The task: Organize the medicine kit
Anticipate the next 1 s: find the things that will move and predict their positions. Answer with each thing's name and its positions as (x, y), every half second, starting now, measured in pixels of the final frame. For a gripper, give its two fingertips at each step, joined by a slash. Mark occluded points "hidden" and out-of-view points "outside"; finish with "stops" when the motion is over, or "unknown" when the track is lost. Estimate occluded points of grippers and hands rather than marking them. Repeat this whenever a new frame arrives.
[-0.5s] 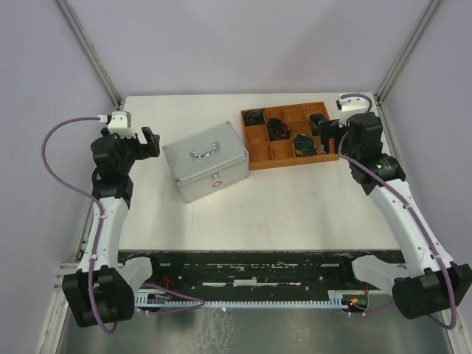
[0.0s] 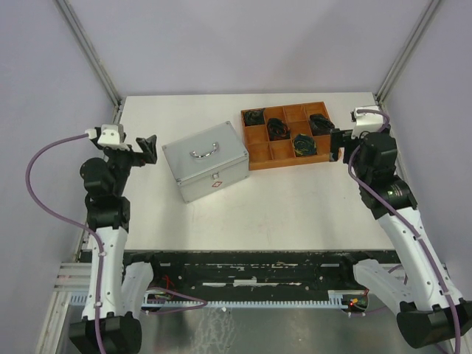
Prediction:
robot's left gripper: (125, 133)/(154, 135) (128, 142)/(156, 145) (129, 144)/(157, 147)

